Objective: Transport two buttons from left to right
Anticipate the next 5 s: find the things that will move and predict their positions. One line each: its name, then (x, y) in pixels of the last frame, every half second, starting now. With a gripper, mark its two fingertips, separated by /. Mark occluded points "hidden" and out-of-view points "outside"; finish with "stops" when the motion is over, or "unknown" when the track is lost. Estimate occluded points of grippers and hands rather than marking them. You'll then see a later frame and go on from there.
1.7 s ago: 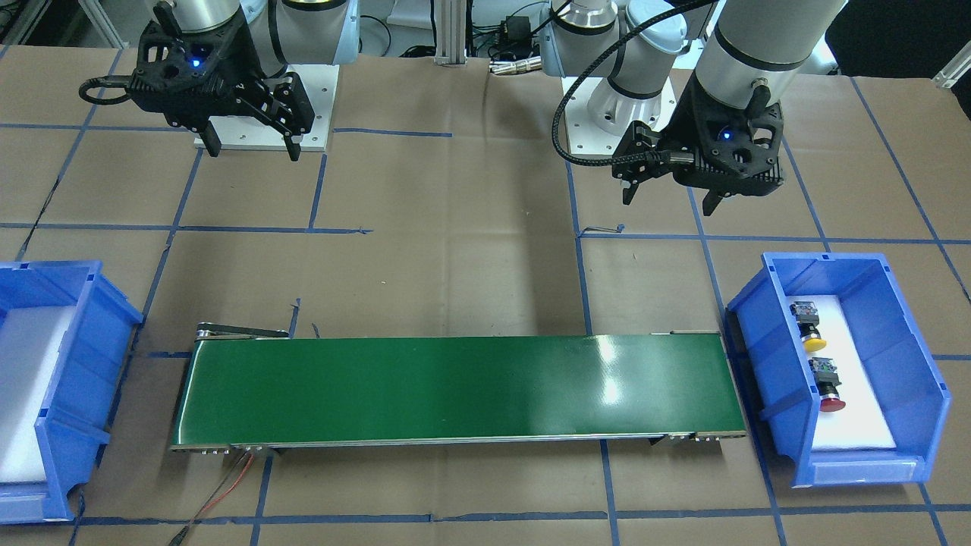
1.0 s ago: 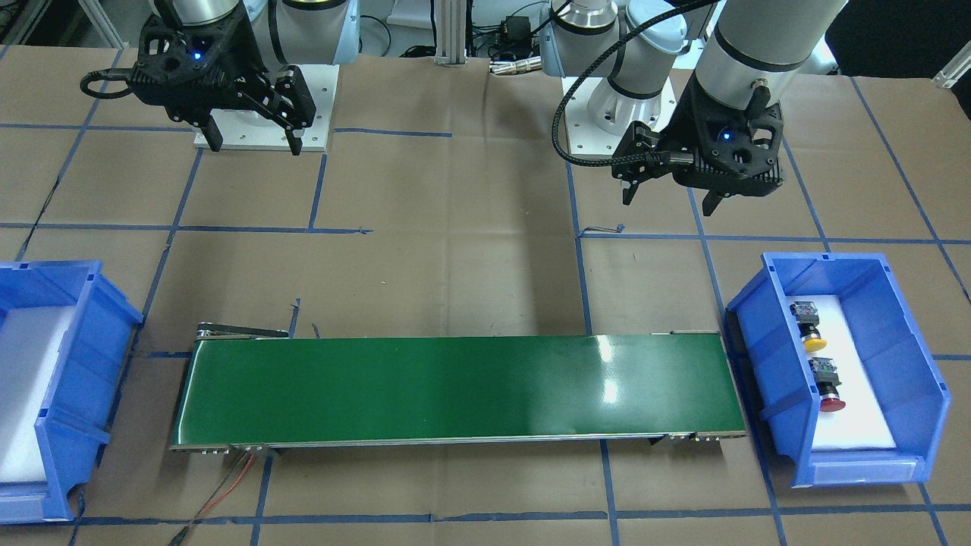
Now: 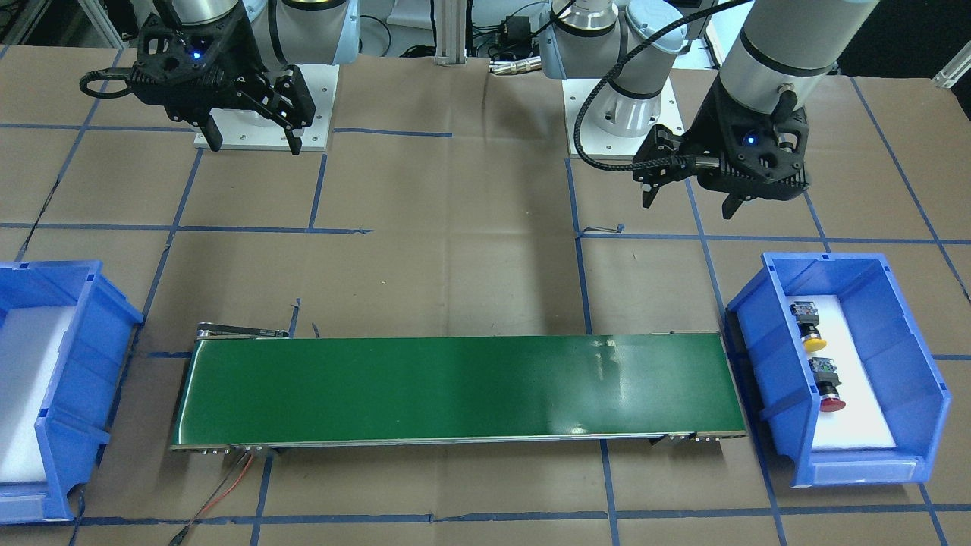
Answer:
yellow push button: (809, 326) (809, 326) (809, 326) (809, 326) (809, 326) (809, 326) (809, 326) (817, 325) (849, 319) (882, 313) (917, 311)
robot's left gripper: (723, 215)/(651, 204) (862, 224)/(794, 219) (933, 230)/(875, 228) (910, 257)/(855, 255) (881, 288)/(826, 286) (856, 311)/(805, 309) (831, 320)/(782, 318) (824, 323)/(778, 321) (811, 327)/(790, 326) (855, 326)/(832, 326) (925, 299)/(900, 298)
robot's right gripper: (295, 150)/(222, 147) (295, 151)/(223, 148) (296, 153)/(223, 150) (294, 152)/(222, 149) (295, 154)/(222, 150) (294, 155)/(222, 151) (291, 154)/(218, 150) (290, 153)/(216, 150) (290, 154)/(216, 150) (288, 158)/(214, 154) (287, 172)/(210, 168)

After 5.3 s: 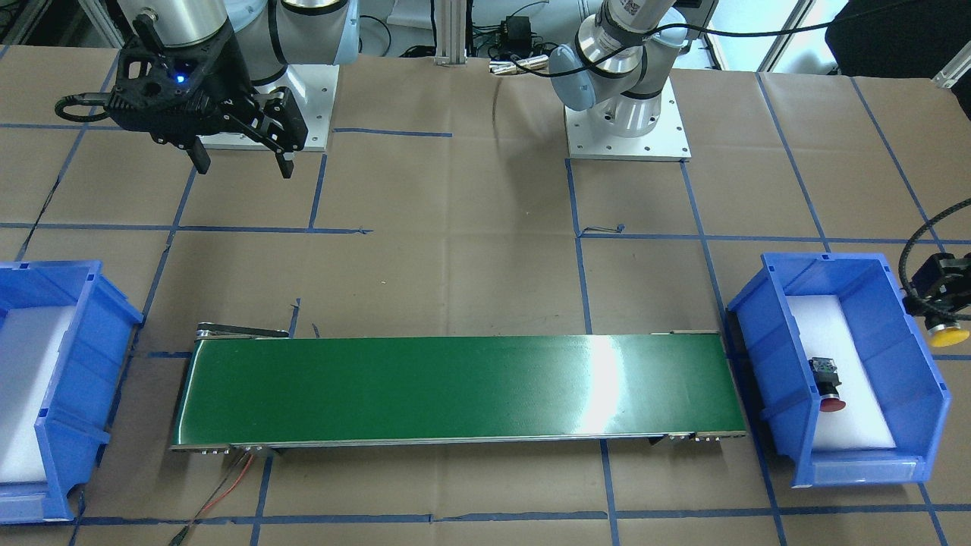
yellow push button: (942, 314) (831, 340) (742, 362) (709, 373) (694, 375) (679, 376) (665, 378) (651, 378) (636, 379) (622, 379) (609, 379)
robot's left gripper: (933, 310)/(905, 308) (835, 340)/(806, 338) (744, 352)/(716, 350) (712, 368)/(686, 366) (701, 371)/(676, 369) (729, 373)/(674, 371) (787, 356)/(720, 353) (882, 343)/(810, 338) (956, 340)/(892, 334) (934, 353)/(873, 347) (914, 380)/(854, 375)

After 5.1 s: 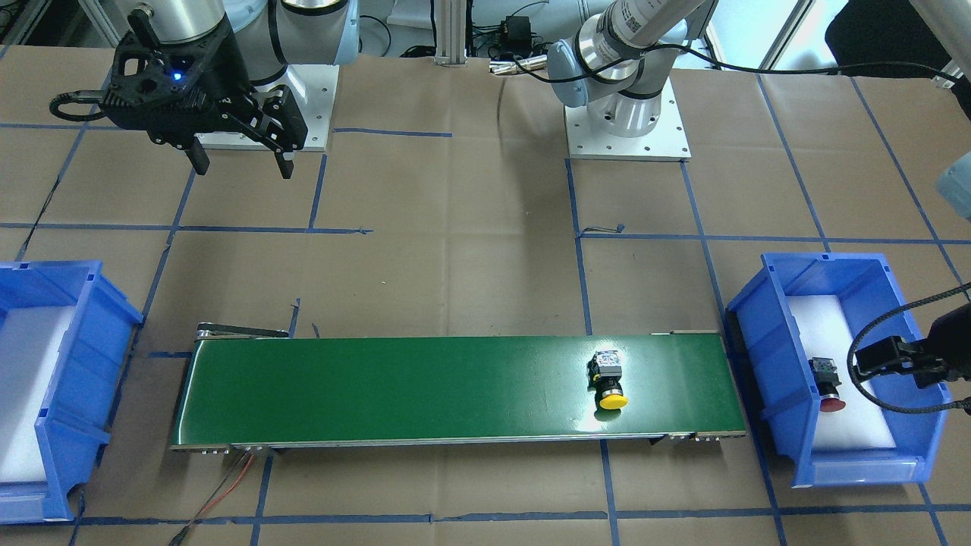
yellow push button: (607, 379) (593, 380) (578, 381) (564, 381) (549, 382) (534, 382) (519, 382) (504, 382) (488, 382) (473, 383) (457, 384)
red push button: (827, 384) (827, 384) (829, 384) (832, 385) (834, 385) (847, 373) (868, 349) (890, 324) (859, 318) (804, 330) (732, 356)
robot's left gripper: (913, 381)/(853, 377) (890, 389)/(835, 386) (861, 392)/(809, 390) (854, 394)/(806, 392) (844, 397)/(818, 396) (853, 398)/(835, 397) (871, 385)/(851, 385) (899, 338)/(878, 337) (889, 324)/(867, 322) (803, 344)/(781, 343) (737, 366)/(716, 367)

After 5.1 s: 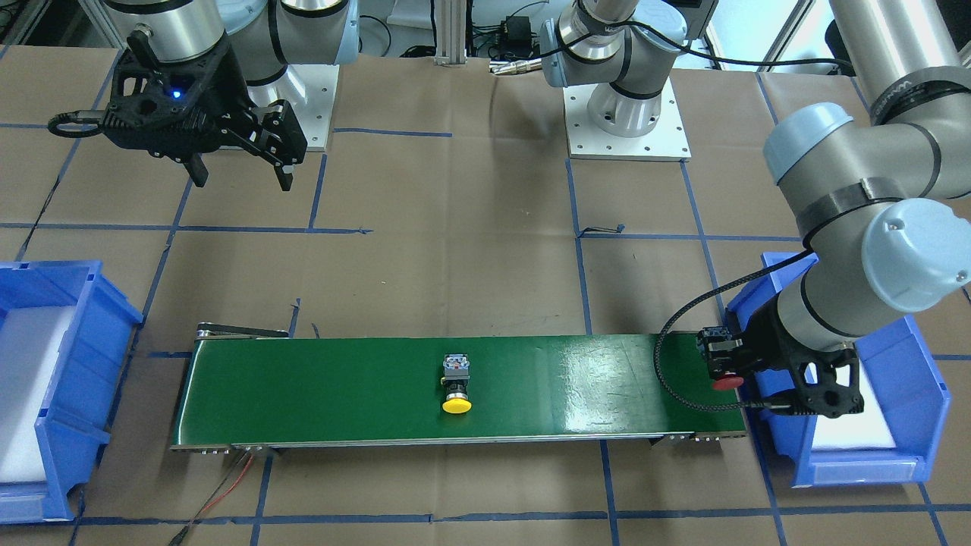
yellow push button: (455, 384) (440, 384) (424, 384) (409, 384) (394, 385) (379, 385) (364, 385) (349, 385) (335, 385) (320, 387) (298, 386)
red push button: (722, 359) (712, 365) (702, 371) (691, 375) (678, 377) (665, 379) (650, 379) (636, 379) (623, 379) (611, 380) (599, 381)
robot's left gripper: (734, 370)/(713, 370) (716, 376)/(696, 376) (708, 385)/(688, 384) (706, 387)/(686, 386) (743, 385)/(686, 385) (759, 347)/(693, 347) (732, 285)/(660, 283) (719, 256)/(649, 253) (719, 252)/(649, 248) stops
robot's right gripper: (286, 185)/(208, 181) (286, 186)/(208, 182) (286, 186)/(209, 182) (292, 195)/(217, 191) (294, 207)/(220, 204) (295, 251)/(222, 247) (300, 310)/(229, 307) (320, 348)/(253, 346) (325, 351)/(260, 349) (328, 366)/(265, 364) (333, 379)/(272, 377)

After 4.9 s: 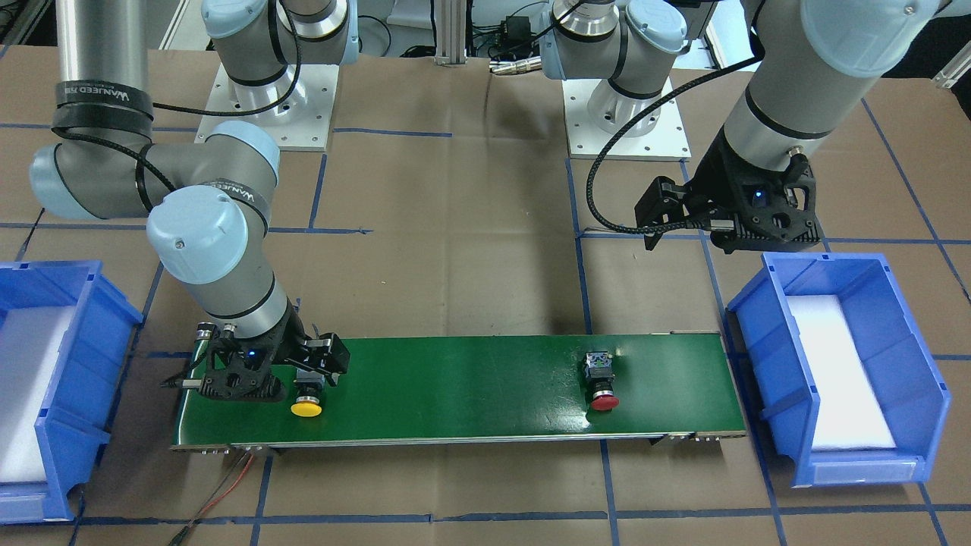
yellow push button: (308, 388) (239, 369) (171, 350) (102, 331) hidden hidden hidden (47, 341) stops
red push button: (601, 381) (587, 381) (572, 382) (558, 382) (545, 382) (530, 383) (516, 383) (501, 384) (487, 384) (473, 384) (457, 384)
robot's right gripper: (332, 378)/(271, 376) (326, 383)/(281, 381) (296, 380)/(269, 378) (160, 336)/(129, 333) (8, 311)/outside (35, 341)/(6, 340) (59, 338)/(33, 337) (69, 339)/(38, 338) (70, 339)/(9, 336) outside (41, 318)/outside

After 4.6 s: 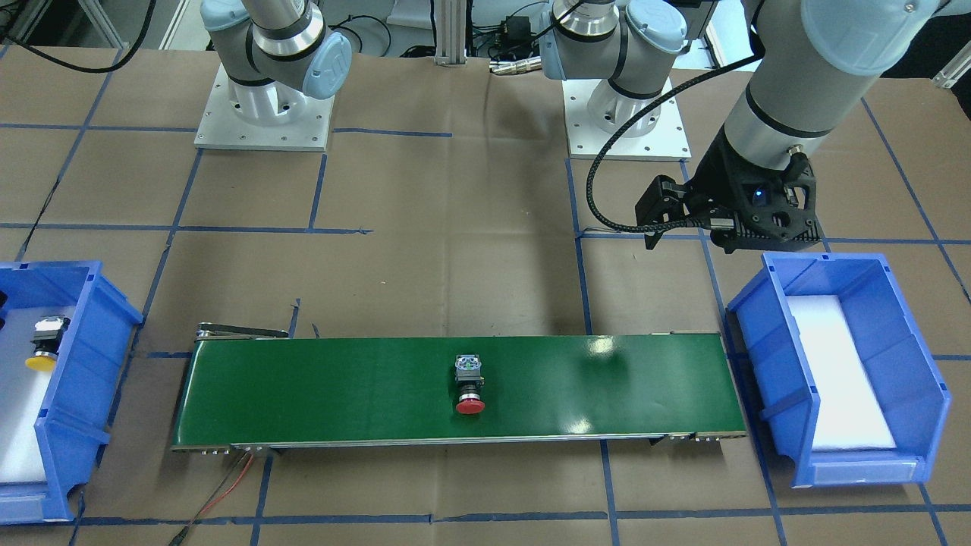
red push button: (469, 384) (453, 385) (437, 385) (421, 385) (406, 385) (390, 386) (375, 386) (359, 387) (343, 387) (327, 388) (311, 389)
robot's right gripper: outside (86, 315)/(3, 311) (204, 306)/(122, 306) (252, 310)/(177, 313) (280, 343)/(211, 347) (291, 366)/(226, 371) (294, 371)/(229, 375) (299, 370)/(236, 372) (320, 368)/(258, 369) (336, 374)/(276, 376) (340, 372)/(283, 374)

